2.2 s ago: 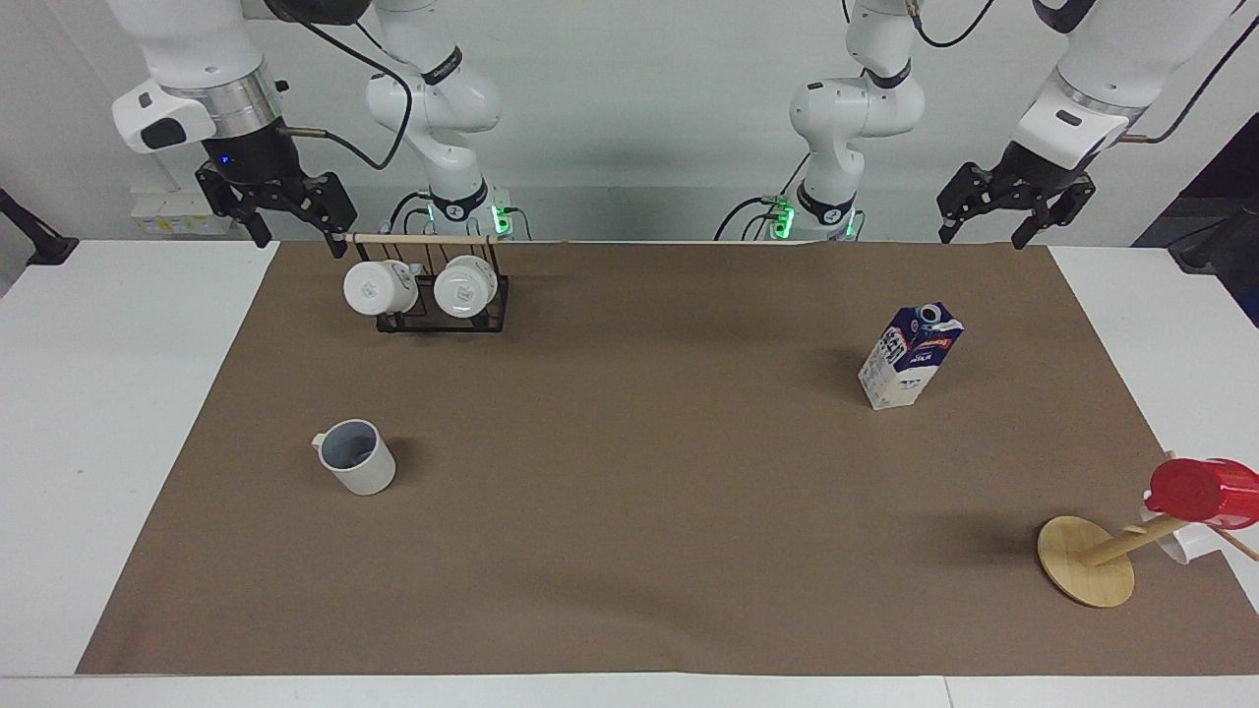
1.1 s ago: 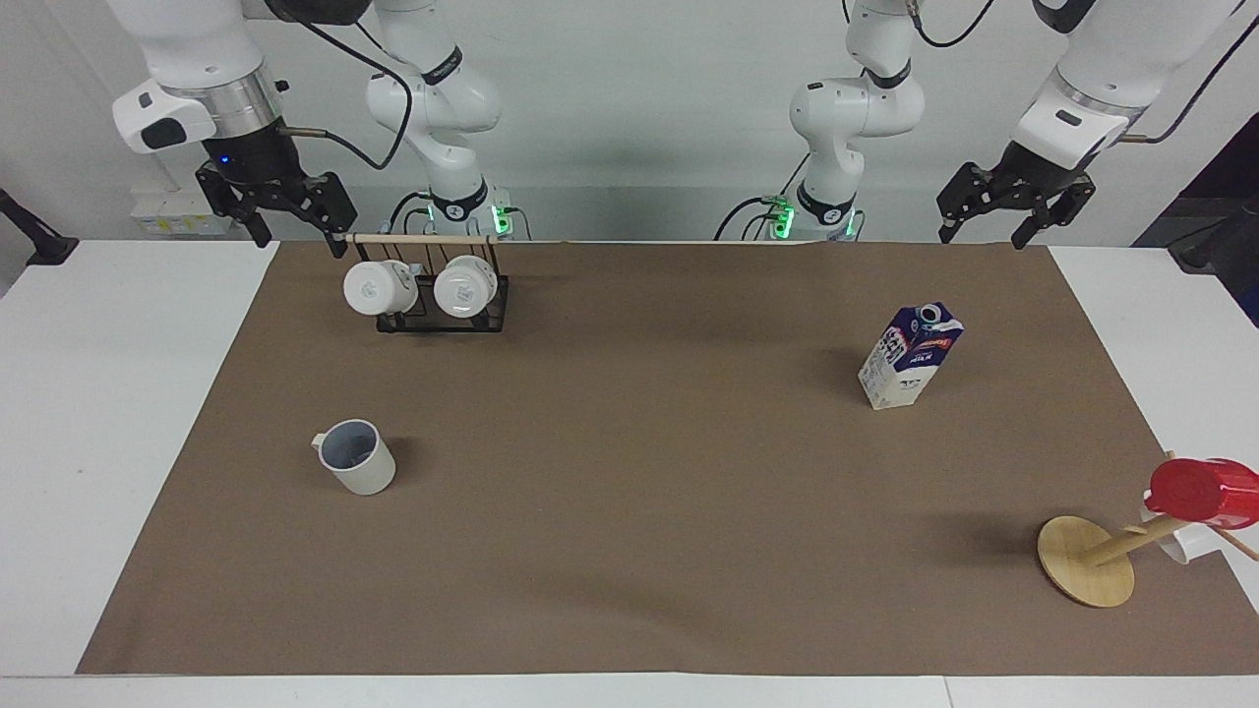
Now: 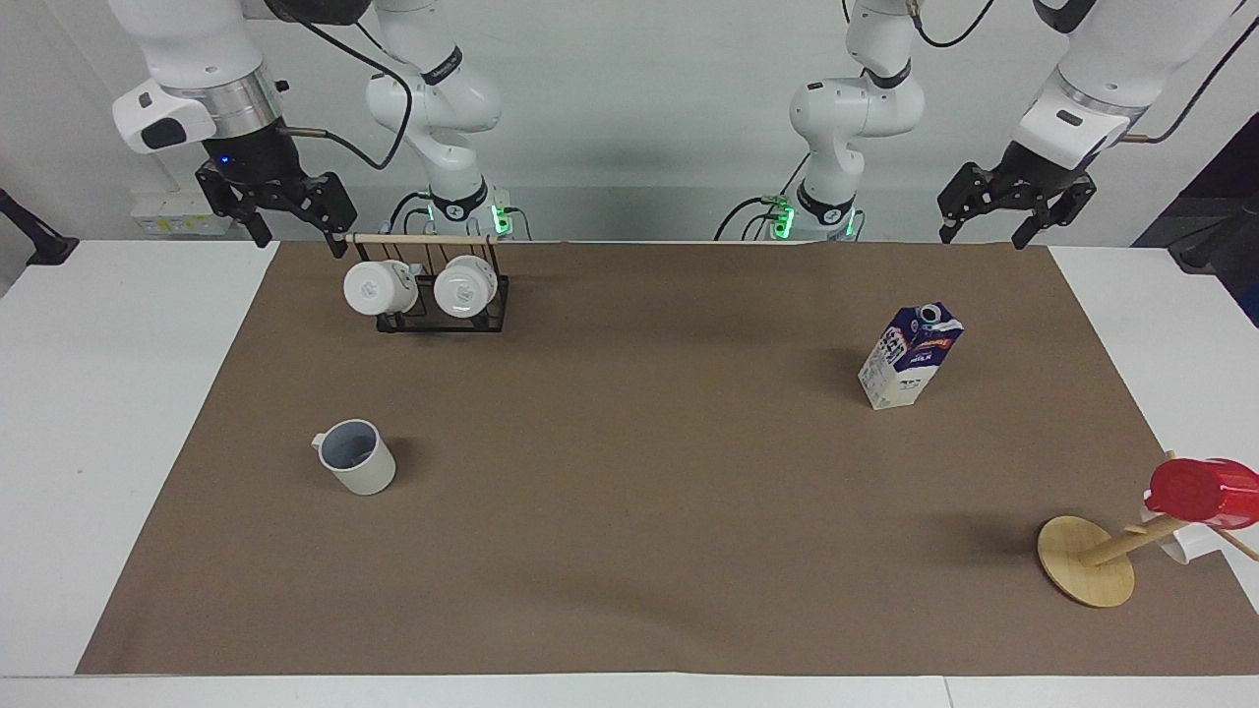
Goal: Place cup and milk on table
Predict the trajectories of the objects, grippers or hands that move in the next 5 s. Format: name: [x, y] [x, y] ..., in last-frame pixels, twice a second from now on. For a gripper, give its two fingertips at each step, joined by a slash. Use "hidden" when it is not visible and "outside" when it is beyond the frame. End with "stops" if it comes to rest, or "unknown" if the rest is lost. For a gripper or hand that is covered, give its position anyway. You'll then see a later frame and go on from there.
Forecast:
white mug with dark interior: [356, 456] [356, 456] [356, 456] [356, 456] [356, 456] [356, 456] [356, 456] [356, 456] [355, 453] [370, 430] [430, 391]
robot's right gripper: [267, 243]/[338, 252] [267, 243]/[338, 252] [266, 243]/[337, 253] [266, 273]/[336, 282] [289, 356]/[355, 364] [308, 408]/[370, 414] [326, 431]/[385, 436] [344, 444]/[399, 448] [370, 450]/[384, 451] [389, 433]/[391, 433] [456, 385]/[459, 385]

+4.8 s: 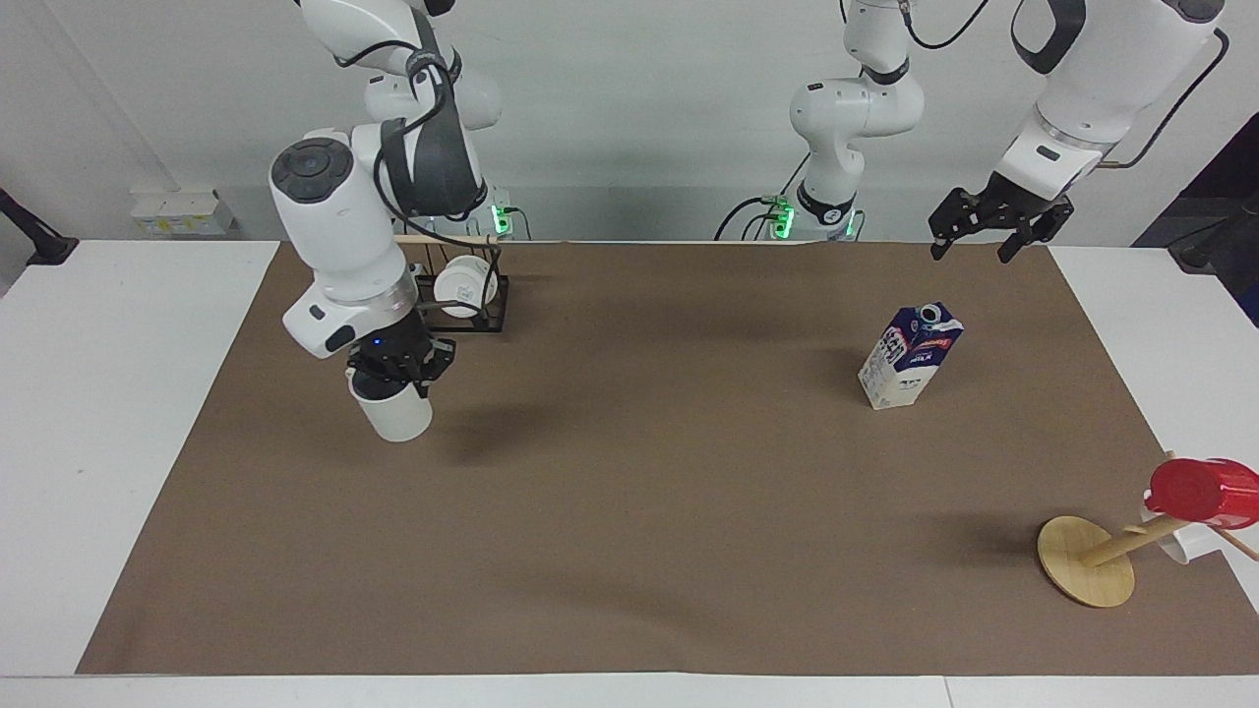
white mug with dark interior: [390, 403] [521, 365] [610, 366] [652, 382] [663, 394] stops
blue and white milk carton: [909, 356] [909, 356] [909, 356] [909, 356] [909, 356] [909, 356] [909, 356] [909, 356] [911, 356] [893, 354] [814, 350]
robot's left gripper: [940, 255]/[1002, 257] [940, 255]/[1002, 257] [940, 255]/[1002, 257] [935, 263]/[996, 265] [923, 289]/[983, 290] [914, 311]/[972, 311] [910, 320]/[966, 320] [912, 330]/[954, 330] [918, 332]/[946, 332] [911, 324]/[937, 322] [814, 317]/[841, 316]
robot's right gripper: [415, 395]/[418, 395] [551, 355]/[554, 355] [636, 358]/[639, 358] [678, 378]/[680, 378] [689, 391]/[692, 391] [673, 391]/[708, 390] [618, 366]/[680, 370] [440, 325]/[508, 339] [303, 295]/[370, 309] [301, 248]/[369, 264] [307, 233]/[375, 247]

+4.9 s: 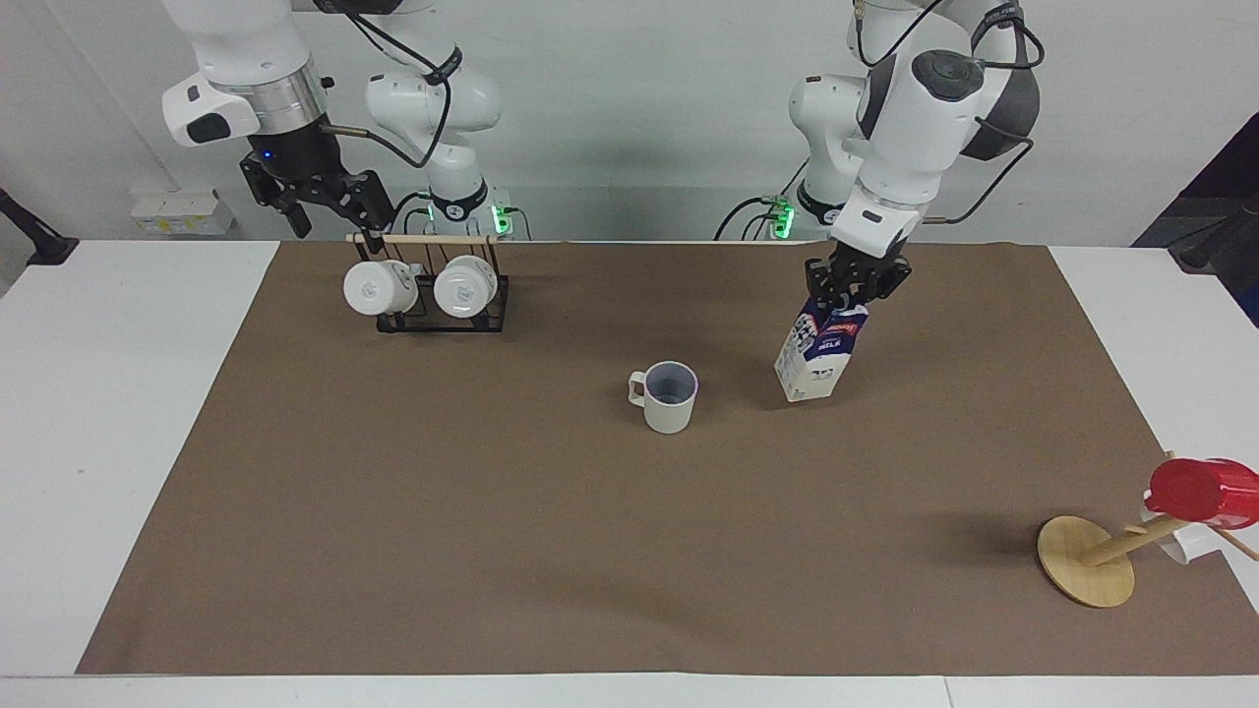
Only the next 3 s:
blue and white milk carton: [820, 348] [782, 359] [773, 372] stops
robot's left gripper: [823, 318]/[850, 316] [783, 334]/[810, 331] [769, 354]/[798, 351] [759, 350]/[815, 343] [801, 305]/[860, 295] [904, 266]/[968, 262] [927, 243]/[993, 240]

